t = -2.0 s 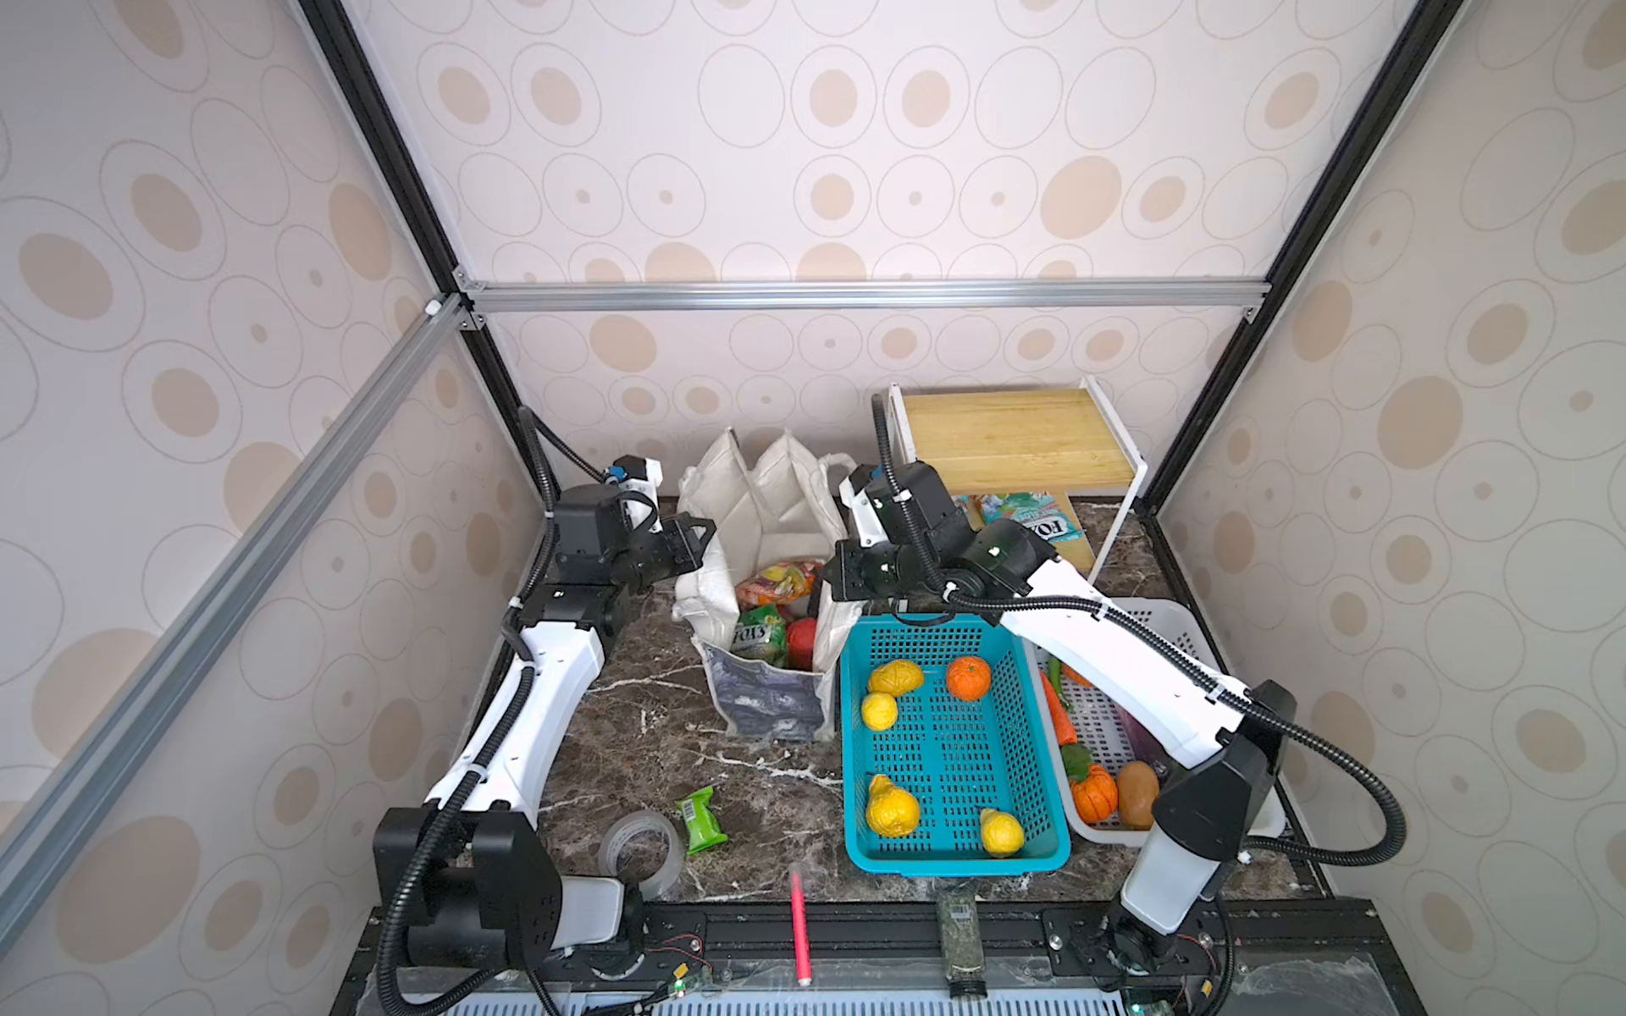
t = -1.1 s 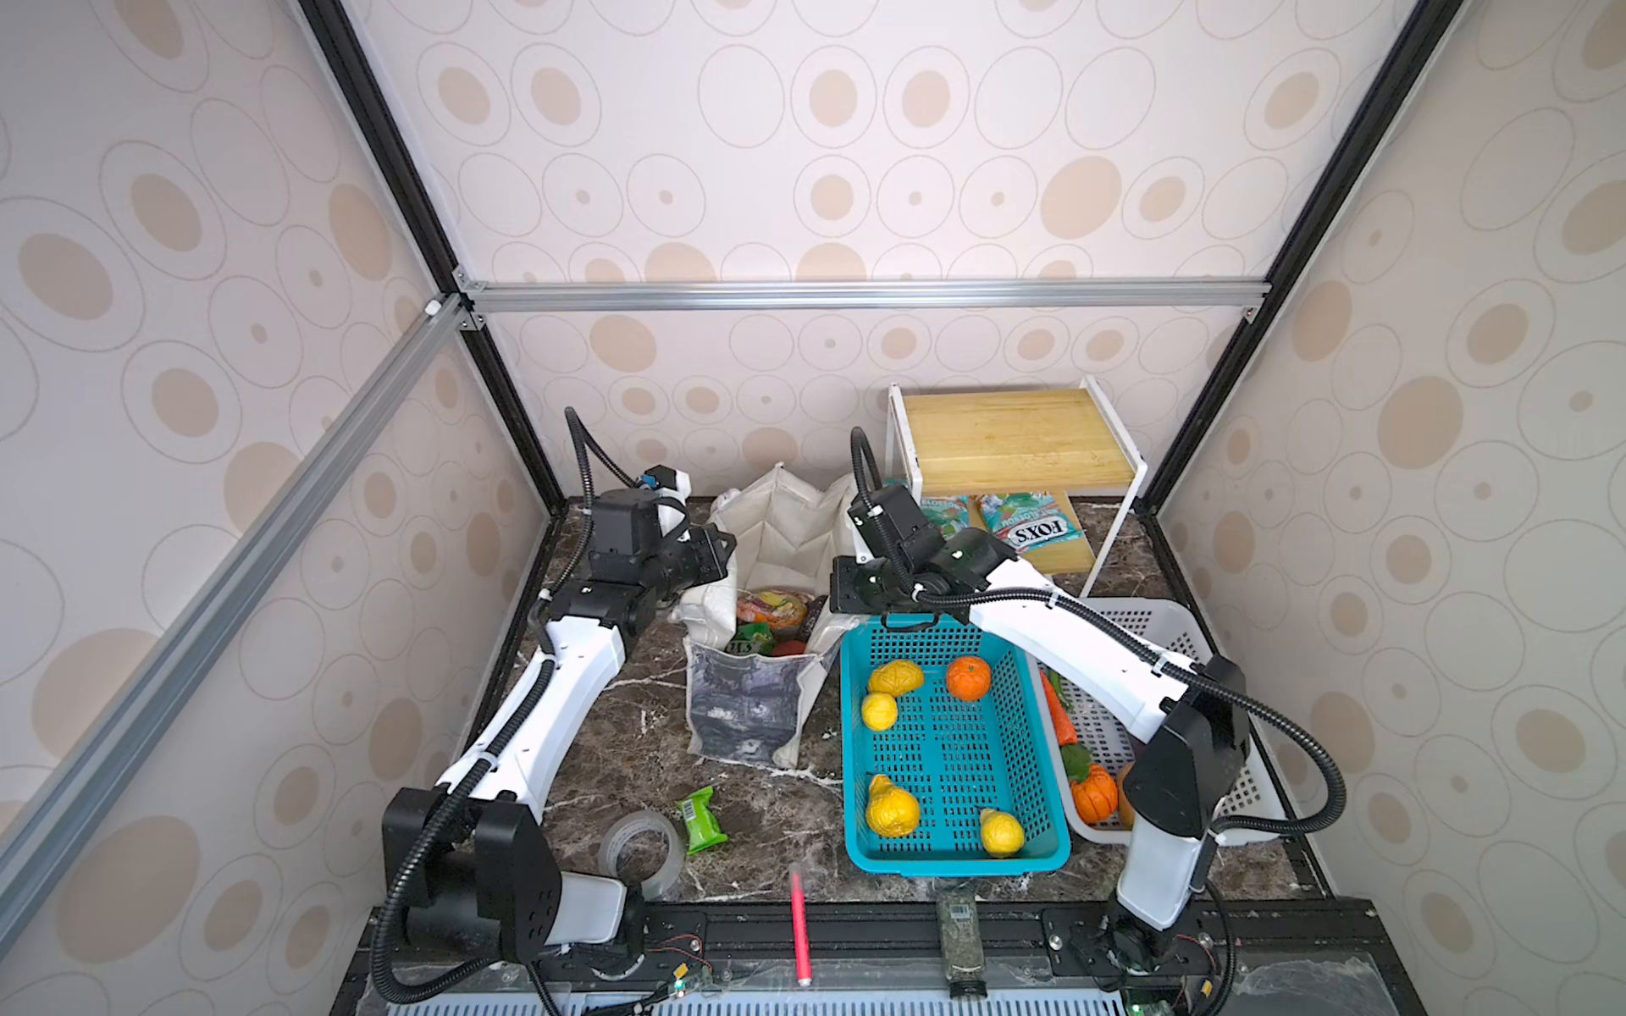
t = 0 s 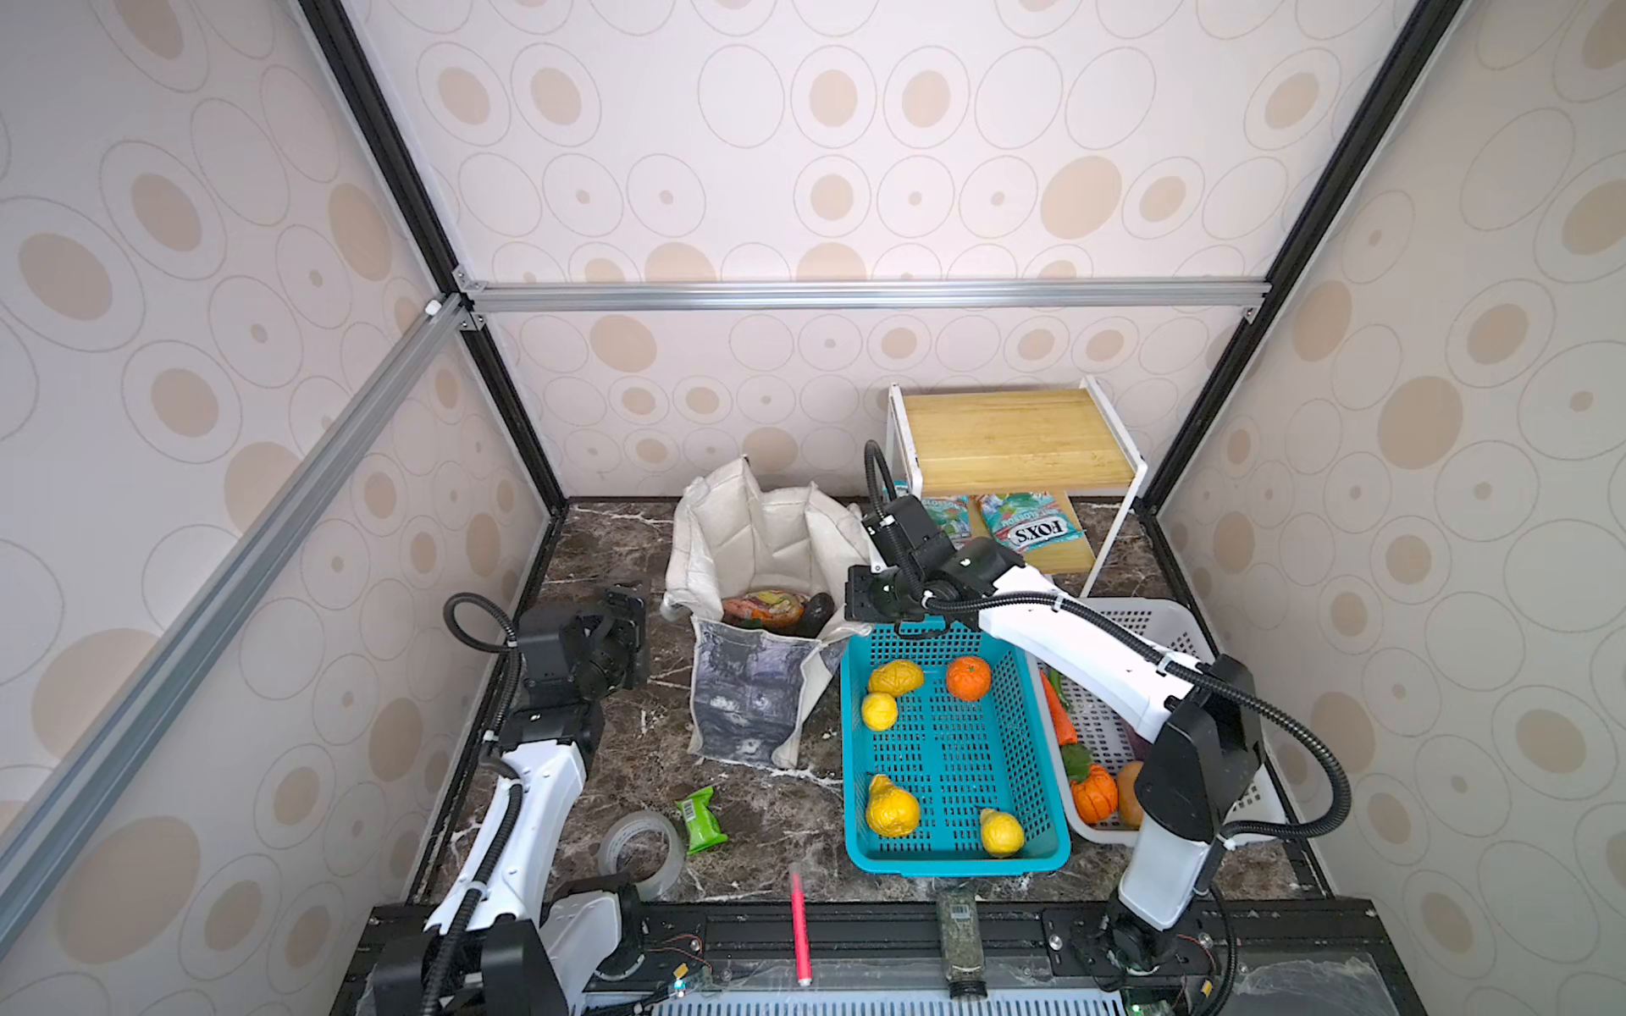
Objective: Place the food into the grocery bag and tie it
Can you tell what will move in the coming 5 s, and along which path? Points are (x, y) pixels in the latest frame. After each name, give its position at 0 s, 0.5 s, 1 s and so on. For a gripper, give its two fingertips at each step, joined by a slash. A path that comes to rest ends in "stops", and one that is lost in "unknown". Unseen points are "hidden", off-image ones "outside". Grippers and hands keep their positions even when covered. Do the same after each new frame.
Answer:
cream canvas tote bag: (760, 612) (766, 612) (765, 612) (766, 612) (767, 612) (756, 612) (761, 612) (770, 627) (775, 641) stops
robot's left gripper: (659, 634)/(653, 578) (691, 584)/(691, 583) (647, 545)/(648, 543) (626, 555)/(627, 553) (628, 563)/(629, 562) (633, 570)/(634, 569) (628, 573)/(629, 572) (662, 525)/(664, 524) (794, 528)/(796, 528) (835, 536)/(846, 539) (835, 507)/(864, 514)
robot's right gripper: (846, 600)/(846, 600) (849, 602)/(849, 602) (845, 601)/(855, 601) (894, 554)/(950, 568) (878, 606)/(914, 634) (813, 608)/(818, 614) (866, 598)/(868, 599) (876, 558)/(878, 558) (833, 561)/(835, 561) (835, 588)/(837, 587) (834, 592)/(835, 592)

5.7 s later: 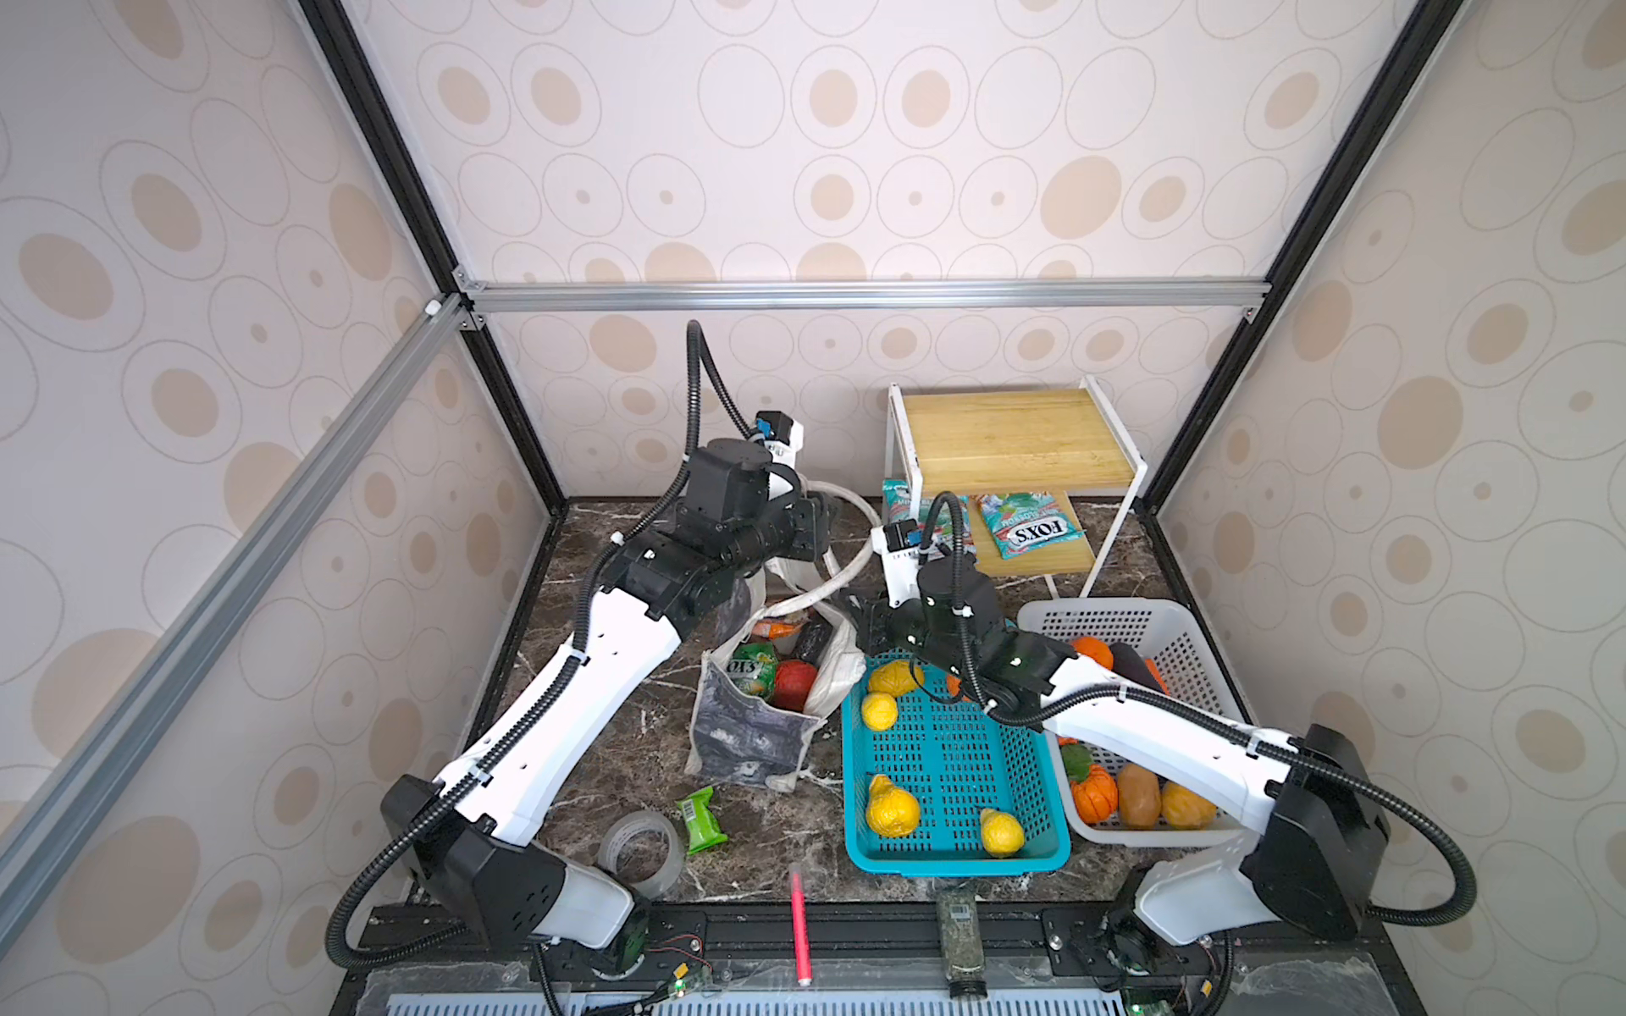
robot's left gripper: (813, 506)/(845, 507) (820, 525)/(854, 520) (830, 490)/(835, 488) (839, 485)/(841, 484) (839, 481)/(841, 481) (839, 483)/(841, 483) (827, 502)/(828, 501) (821, 501)/(822, 500) (814, 503)/(815, 503) (803, 506)/(804, 505) (750, 477)/(751, 476)
robot's right gripper: (842, 591)/(843, 591) (850, 590)/(852, 589) (852, 584)/(853, 584) (854, 598)/(890, 581) (891, 608)/(920, 595) (844, 616)/(866, 597) (804, 611)/(819, 587) (787, 610)/(797, 589) (783, 599)/(786, 591) (792, 596)/(793, 595) (856, 590)/(859, 589)

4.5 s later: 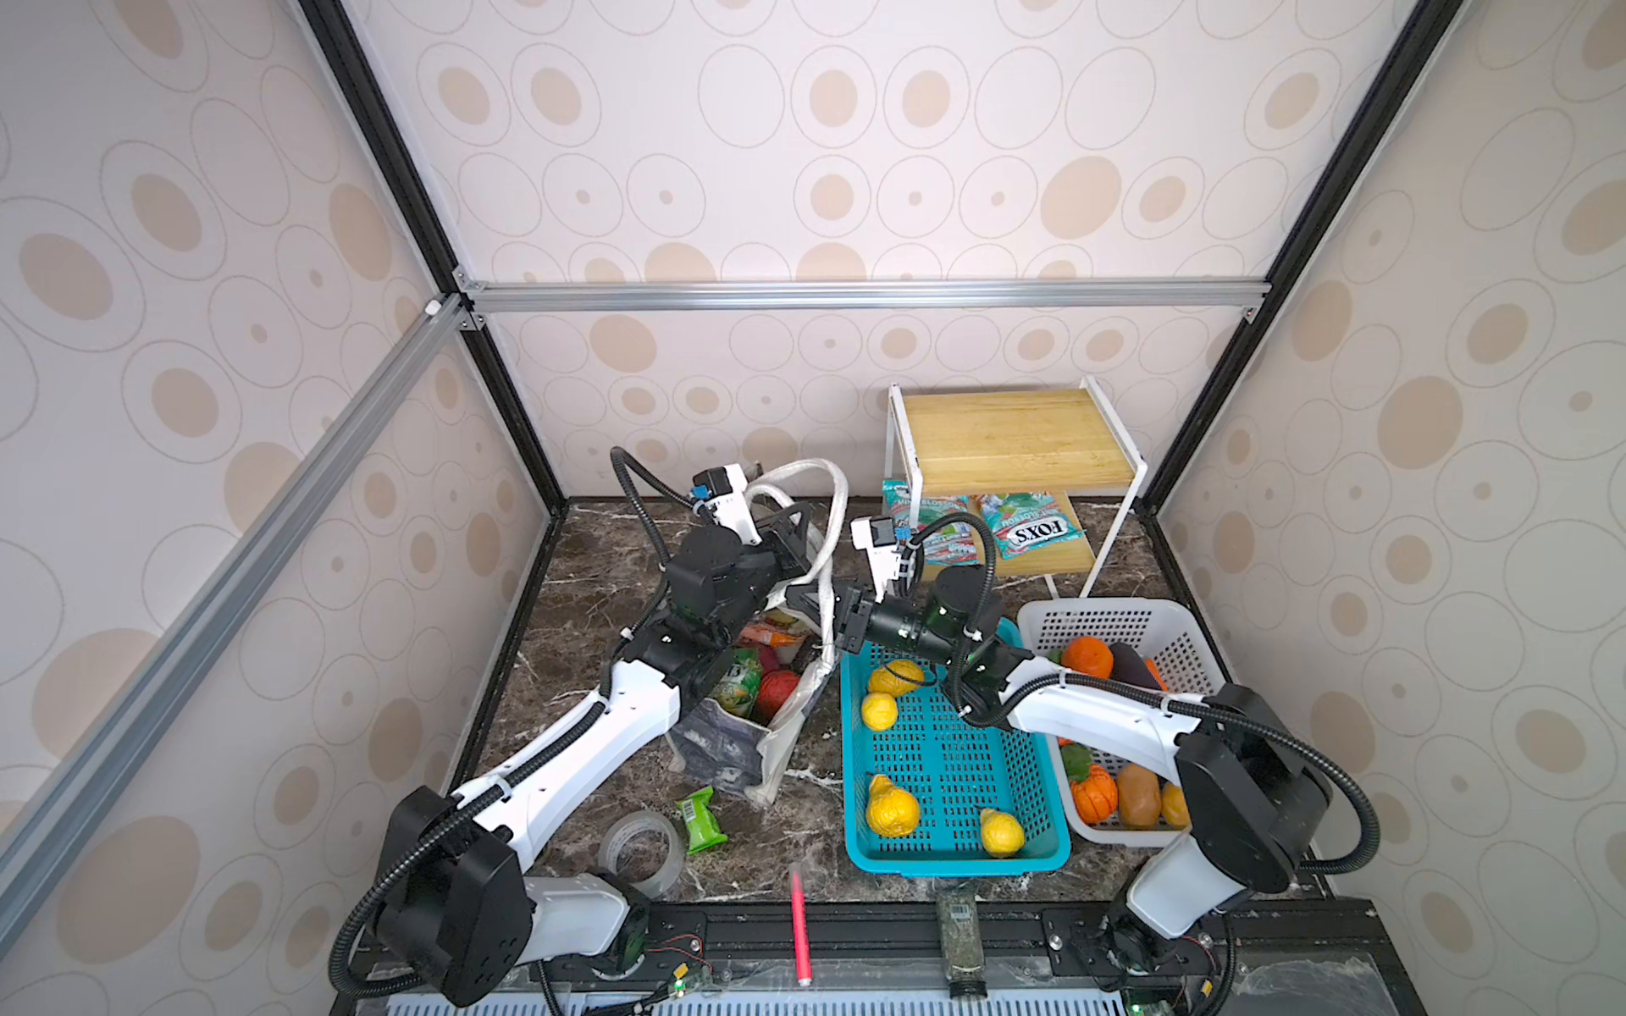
cream canvas tote bag: (752, 665) (751, 638) (750, 611) (749, 592) (749, 607) stops
robot's left gripper: (803, 506)/(804, 505) (750, 477)/(751, 476) (657, 452)/(659, 451) (596, 452)/(597, 451) (589, 503)/(590, 502) (567, 514)/(568, 513) (556, 533)/(562, 521) (548, 558)/(576, 516) (657, 615)/(697, 596) (735, 662)/(780, 659) (737, 660)/(786, 651)
robot's right gripper: (792, 596)/(793, 595) (856, 590)/(858, 589) (856, 544)/(858, 544) (835, 500)/(837, 499) (849, 540)/(851, 540) (835, 533)/(837, 533) (847, 547)/(871, 541) (864, 600)/(892, 591) (863, 639)/(898, 628) (862, 643)/(894, 634) (887, 643)/(921, 636)

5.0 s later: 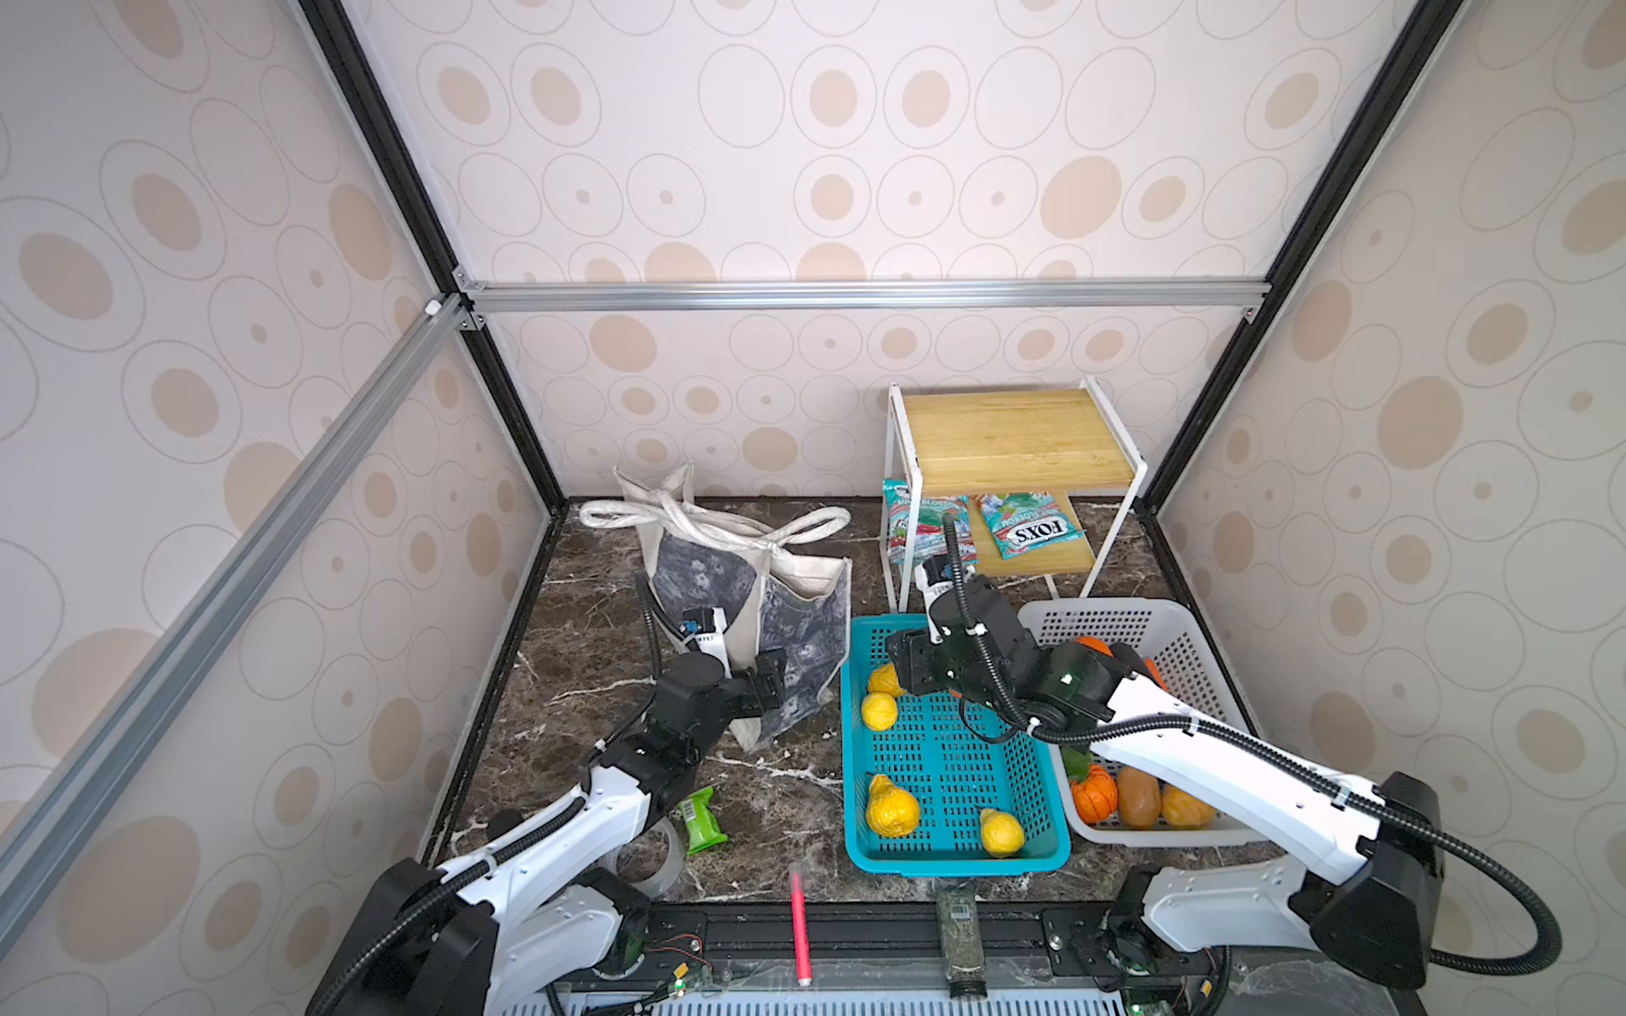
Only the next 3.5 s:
cream canvas tote bag: (744, 605) (746, 582) (747, 564) stops
robot's left gripper: (737, 660)/(786, 651) (749, 631)/(798, 619) (745, 595)/(798, 583) (614, 639)/(674, 612) (604, 647)/(667, 629) (593, 646)/(656, 631) (609, 634)/(672, 626) (612, 634)/(674, 626)
robot's right gripper: (887, 643)/(921, 636) (915, 649)/(951, 642) (951, 641)/(990, 634) (1060, 628)/(1135, 643) (1087, 667)/(1156, 684) (1075, 636)/(1142, 651) (1050, 625)/(1114, 632) (1048, 628)/(1111, 633)

